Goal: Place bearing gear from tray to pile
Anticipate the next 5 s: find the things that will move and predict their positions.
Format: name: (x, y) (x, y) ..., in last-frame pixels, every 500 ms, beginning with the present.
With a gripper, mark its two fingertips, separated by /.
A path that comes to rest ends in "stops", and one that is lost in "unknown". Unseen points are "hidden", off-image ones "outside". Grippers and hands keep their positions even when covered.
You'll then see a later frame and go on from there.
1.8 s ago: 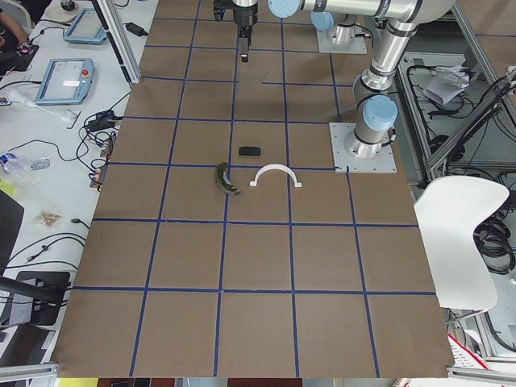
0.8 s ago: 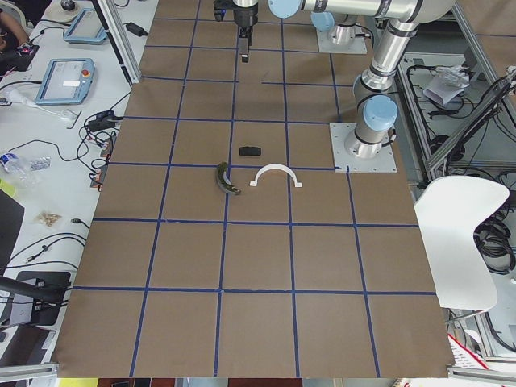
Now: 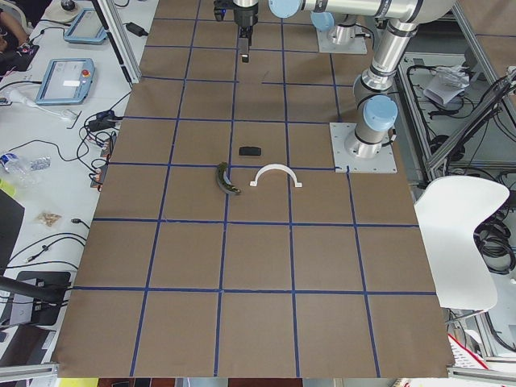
robot's right gripper: outside outside outside outside outside (237, 5)/(237, 2) (236, 30)/(236, 27) (242, 56)/(243, 53) (252, 76)/(252, 73) (257, 87)/(257, 84) (254, 87)/(254, 79)

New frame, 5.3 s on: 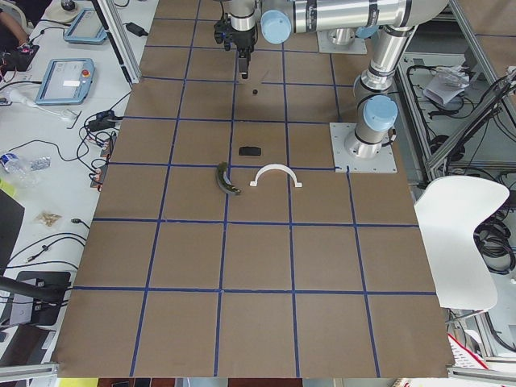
small black bearing gear: (255, 92) (255, 92) (255, 92) (255, 92) (255, 92) (255, 92) (248, 95) (235, 100) (237, 121) (240, 144) (243, 162)
robot's left gripper: (246, 79)/(248, 63) (250, 90)/(252, 75) (251, 90)/(252, 76) (253, 95)/(254, 81) (254, 96)/(255, 83) (255, 94)/(256, 89) (251, 90)/(251, 87) (236, 99)/(237, 95) (229, 129)/(230, 125) (235, 156)/(236, 151) (248, 165)/(249, 160)
robot's right gripper: (245, 77)/(246, 66) (236, 43)/(236, 33) (236, 15)/(236, 5) outside outside outside outside outside outside stops

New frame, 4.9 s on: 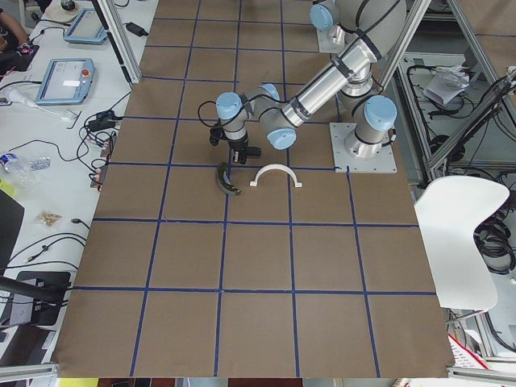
small black bearing gear: hidden hidden hidden hidden hidden hidden hidden (239, 49) (249, 71) (251, 80) (252, 86)
robot's left gripper: (245, 164)/(246, 160) (247, 169)/(251, 155) (235, 155)/(240, 137) (227, 114)/(231, 97) (236, 75)/(240, 59) (247, 64)/(250, 48) stops
robot's right gripper: outside outside outside outside outside outside (234, 20)/(235, 17) (239, 47)/(240, 44) (251, 71)/(252, 68) (254, 84)/(256, 81) (251, 86)/(254, 78)

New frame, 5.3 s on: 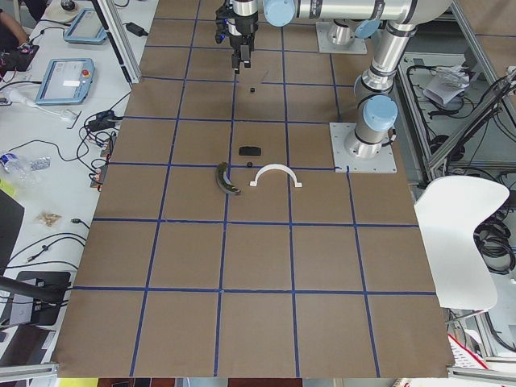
small black bearing gear: (252, 90) (252, 90) (252, 90) (252, 90) (252, 89) (250, 89) (248, 89) (241, 97) (233, 109) (238, 139) (242, 151)
robot's left gripper: (248, 69)/(251, 53) (253, 87)/(257, 72) (252, 95)/(254, 82) (250, 97)/(252, 83) (250, 97)/(252, 84) (251, 95)/(253, 87) (250, 92)/(251, 89) (238, 88)/(238, 84) (233, 108)/(234, 104) (239, 140)/(241, 136) (246, 161)/(248, 156)
robot's right gripper: (239, 73)/(244, 62) (227, 22)/(230, 11) outside outside outside outside outside outside outside stops

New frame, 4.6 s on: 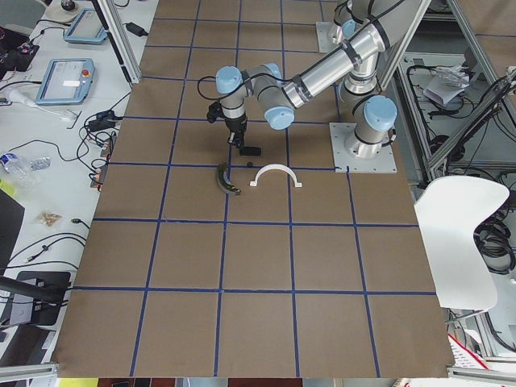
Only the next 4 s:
small black bearing gear: (239, 147) (243, 152) (247, 158) (250, 162) stops
robot's left gripper: (240, 148)/(243, 144) (247, 162)/(249, 157) (247, 165)/(251, 156) (239, 159)/(247, 142) (230, 106)/(235, 89) (234, 60)/(237, 44) (238, 52)/(242, 35) stops

